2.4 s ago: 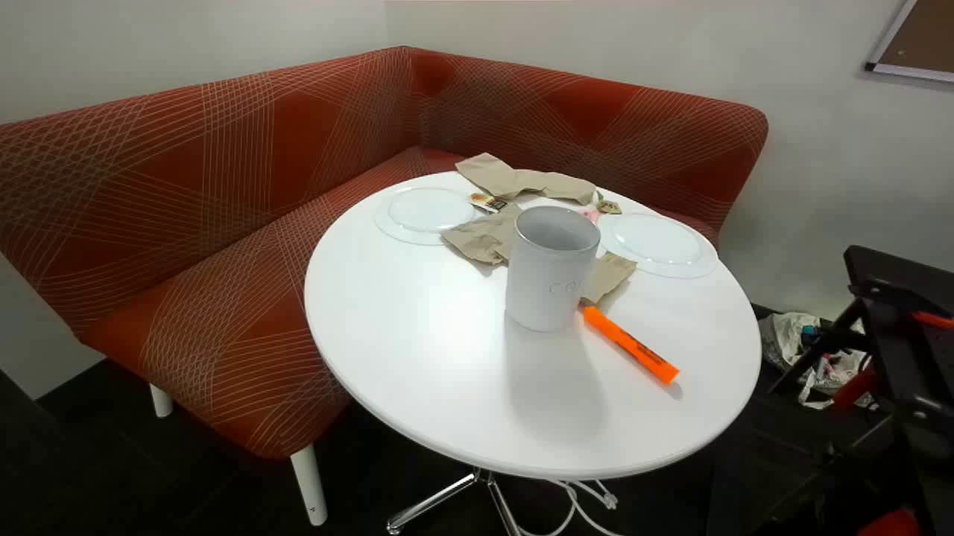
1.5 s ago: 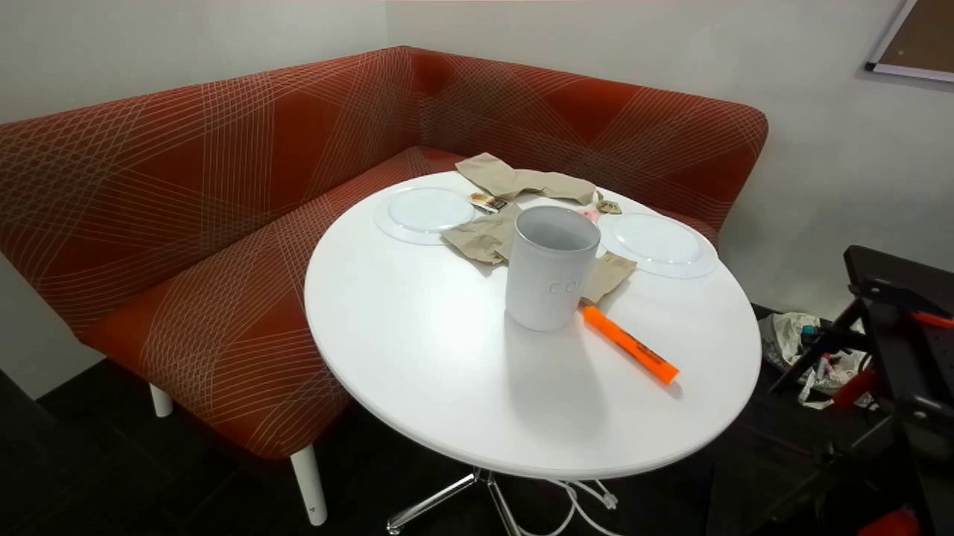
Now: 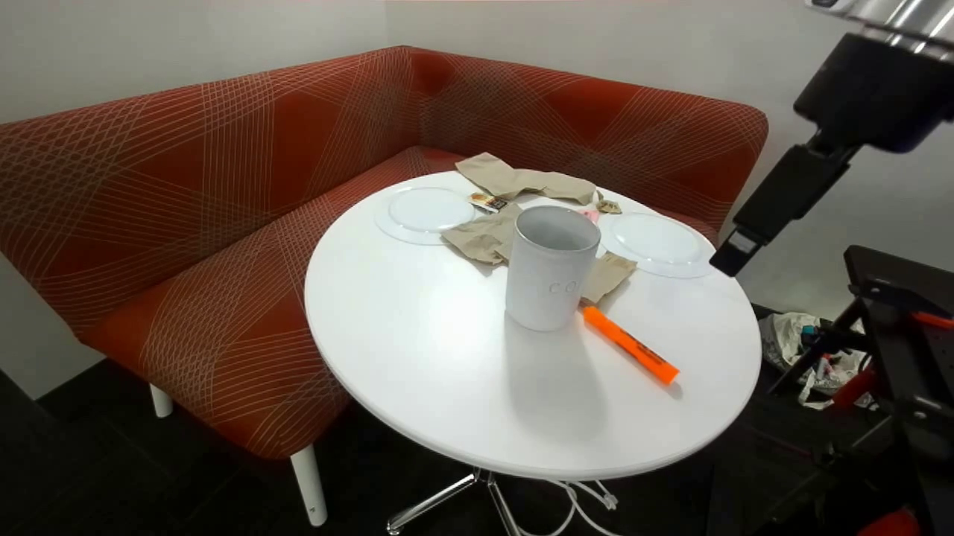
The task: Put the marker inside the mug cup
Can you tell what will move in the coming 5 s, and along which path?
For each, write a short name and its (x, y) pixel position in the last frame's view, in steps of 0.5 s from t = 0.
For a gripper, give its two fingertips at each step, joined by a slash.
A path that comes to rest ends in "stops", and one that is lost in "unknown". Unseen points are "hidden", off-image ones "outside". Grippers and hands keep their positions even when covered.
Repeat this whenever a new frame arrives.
orange highlighter marker: (630, 345) (630, 345) (630, 345) (630, 345) (630, 345) (629, 346) (626, 349) (650, 365) (642, 287) (605, 148) (575, 45)
gripper: (753, 237)/(724, 264) (749, 283)/(715, 318) (730, 295)/(692, 329) (689, 303)/(650, 338) (658, 313)/(617, 348) (628, 329)/(603, 351) (612, 334)/(604, 341) (631, 350)/(623, 360) (621, 276)/(611, 284) (582, 122)/(571, 126) (562, 24)/(547, 27)

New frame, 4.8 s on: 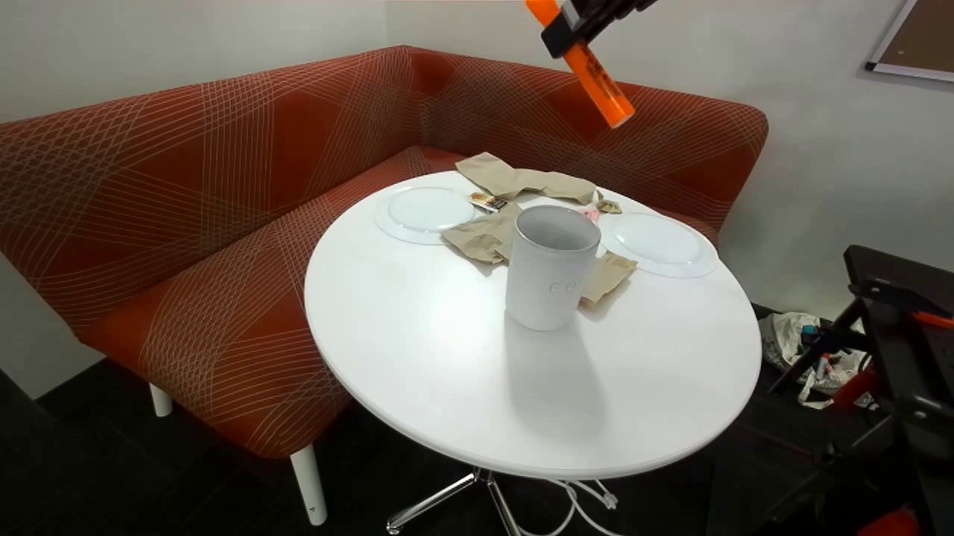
orange highlighter marker: (580, 60) (574, 69) (571, 110) (564, 131) (568, 147) (572, 165) (569, 175) (567, 170) (569, 164) (565, 201) (552, 275)
gripper: (564, 39)/(550, 42) (564, 46)/(547, 50) (568, 98)/(552, 102) (561, 120)/(546, 125) (567, 132)/(553, 136) (575, 156)/(561, 161) (569, 161)/(555, 166) (567, 163)/(553, 169) (569, 152)/(555, 156) (573, 162)/(557, 168) (594, 164)/(543, 183)

